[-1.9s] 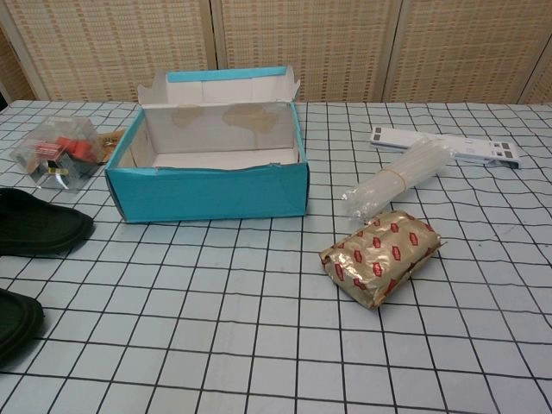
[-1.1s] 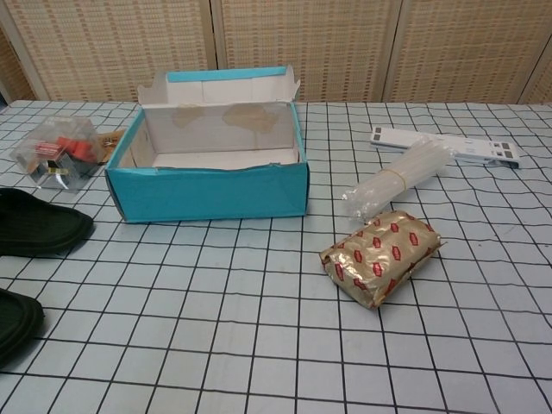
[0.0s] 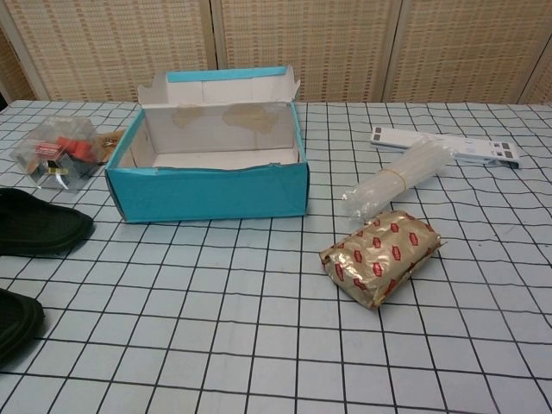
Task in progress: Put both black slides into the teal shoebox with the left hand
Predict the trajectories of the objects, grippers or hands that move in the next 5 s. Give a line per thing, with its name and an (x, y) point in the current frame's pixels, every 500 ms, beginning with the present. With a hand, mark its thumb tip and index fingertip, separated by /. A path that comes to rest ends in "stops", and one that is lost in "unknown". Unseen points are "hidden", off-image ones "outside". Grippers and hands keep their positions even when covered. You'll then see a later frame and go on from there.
black slide sandal: (16, 323) (18, 309) (21, 271) (35, 182) (94, 101) (187, 68) (233, 73) (220, 127) (208, 146) (201, 155) (215, 160)
teal shoebox: (213, 152) (213, 152) (213, 152) (213, 152) (213, 152) (213, 152) (213, 152) (211, 151) (199, 150) (195, 148) (213, 154)
left robot hand: outside outside outside outside (69, 86)/(93, 69) (160, 67)/(177, 52) (211, 72)/(224, 59) (213, 123)/(225, 114) (199, 149)/(209, 138) (191, 163)/(207, 156) (191, 161)/(229, 132)

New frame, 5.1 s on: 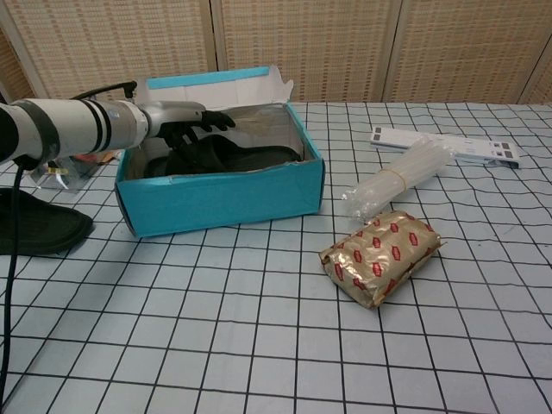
black slide sandal: (36, 224) (36, 224) (36, 224) (36, 223) (34, 221) (33, 216) (36, 196) (36, 110) (99, 73) (210, 82) (239, 113)
left robot hand: (191, 160)/(235, 126) (155, 142)/(195, 87) (61, 162)/(109, 103) (4, 210)/(50, 167) (4, 215)/(27, 188) (3, 213)/(27, 187) outside outside (66, 78)/(88, 49) (186, 79)/(199, 56) (226, 105)/(234, 86)

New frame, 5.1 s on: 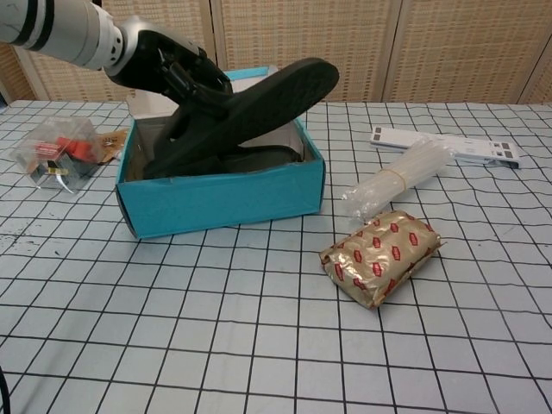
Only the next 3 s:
black slide sandal: (219, 160) (216, 164) (211, 166) (209, 166) (220, 161) (225, 152) (224, 151)
black slide sandal: (236, 122) (223, 150) (215, 175) (210, 179) (221, 176) (230, 171) (232, 172)
teal shoebox: (218, 157) (213, 161) (207, 166) (203, 166) (220, 162) (230, 156) (232, 158)
left robot hand: (226, 113)/(233, 94) (216, 141)/(222, 121) (204, 178)/(213, 159) (205, 197)/(213, 178) (216, 182)/(235, 163) (211, 150)/(243, 131) (203, 123)/(233, 105)

